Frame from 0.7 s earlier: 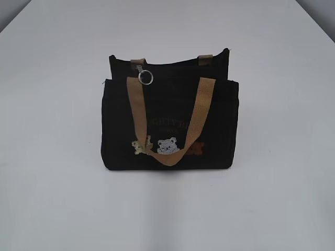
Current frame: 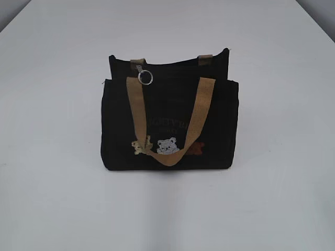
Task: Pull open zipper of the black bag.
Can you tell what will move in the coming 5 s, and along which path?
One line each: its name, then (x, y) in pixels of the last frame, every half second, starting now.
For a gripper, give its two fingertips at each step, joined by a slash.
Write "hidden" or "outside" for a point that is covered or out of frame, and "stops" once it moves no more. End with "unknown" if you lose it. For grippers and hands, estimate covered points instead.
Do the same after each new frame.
silver ring zipper pull: (145, 76) (145, 76) (145, 76) (146, 76) (146, 77) (146, 76) (146, 75) (145, 73) (157, 72) (216, 74) hidden
robot's left gripper: outside outside (94, 93)/(104, 108) (127, 113)/(129, 115) (127, 113)/(129, 115) (127, 113)/(129, 115) (127, 113)/(129, 115) (127, 113)/(129, 115) (128, 114)/(129, 116) (129, 113)/(131, 115) (100, 110)/(113, 116)
robot's right gripper: outside outside outside (293, 104)/(308, 86) (153, 82)/(162, 69) (149, 67)/(149, 67) (164, 65)/(172, 59) (140, 81)/(154, 70) (150, 85)/(150, 85) (236, 69)/(237, 68) (252, 86)/(270, 87)

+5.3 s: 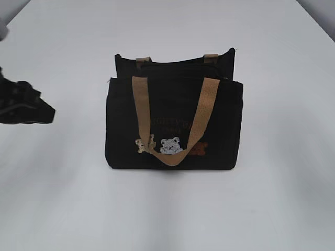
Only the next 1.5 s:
robot's left gripper: (43, 113)/(58, 114) outside outside outside

